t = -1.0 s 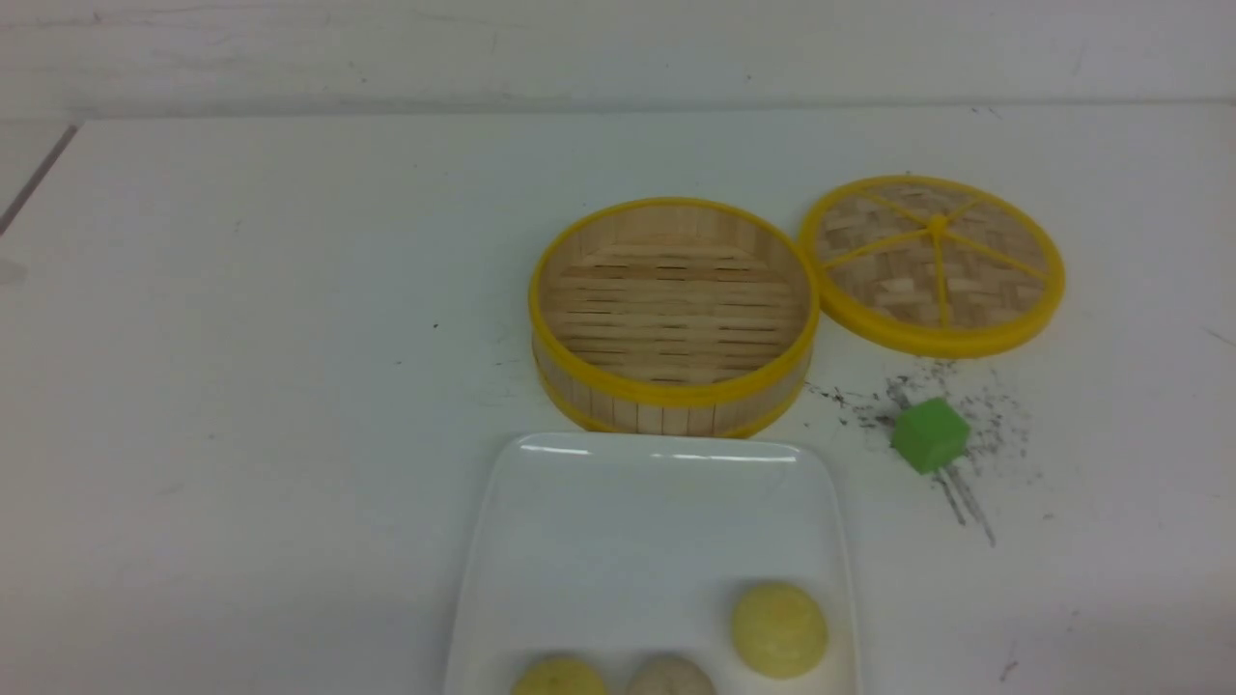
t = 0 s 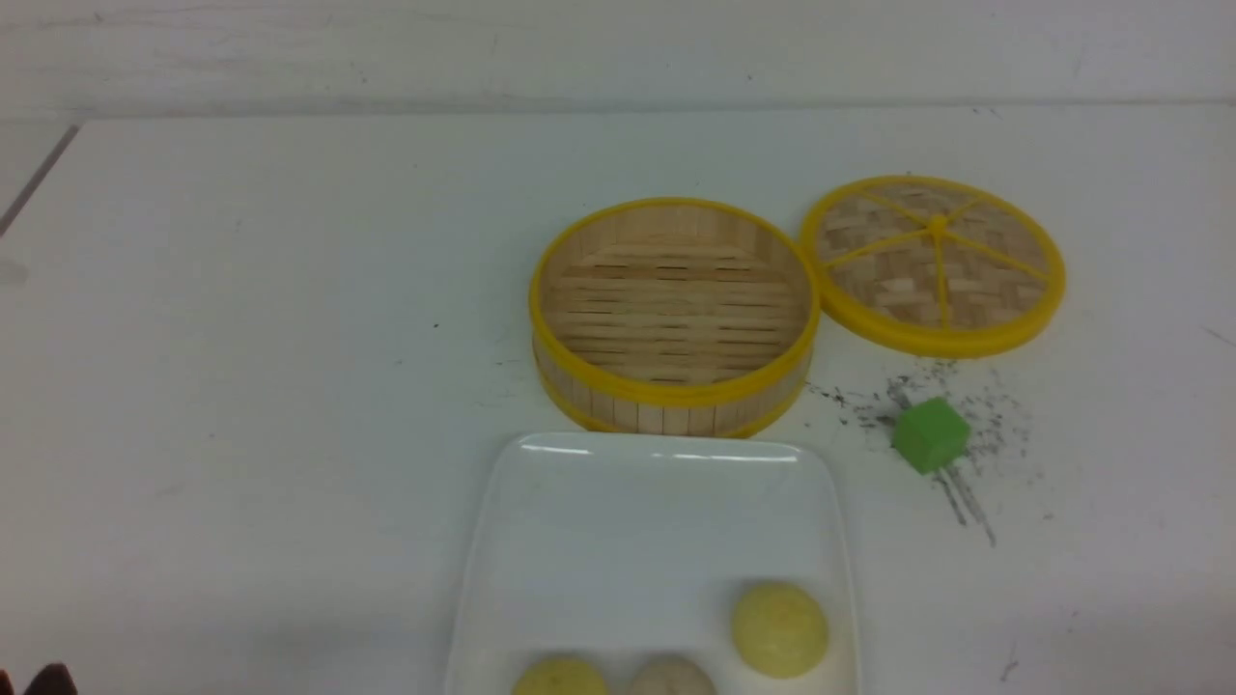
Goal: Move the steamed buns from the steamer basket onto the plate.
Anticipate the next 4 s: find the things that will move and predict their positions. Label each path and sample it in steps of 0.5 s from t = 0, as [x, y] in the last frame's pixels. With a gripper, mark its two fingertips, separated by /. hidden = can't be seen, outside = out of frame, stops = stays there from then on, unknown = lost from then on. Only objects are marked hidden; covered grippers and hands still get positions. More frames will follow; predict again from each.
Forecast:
robot's left gripper: outside/[44, 676] outside stops

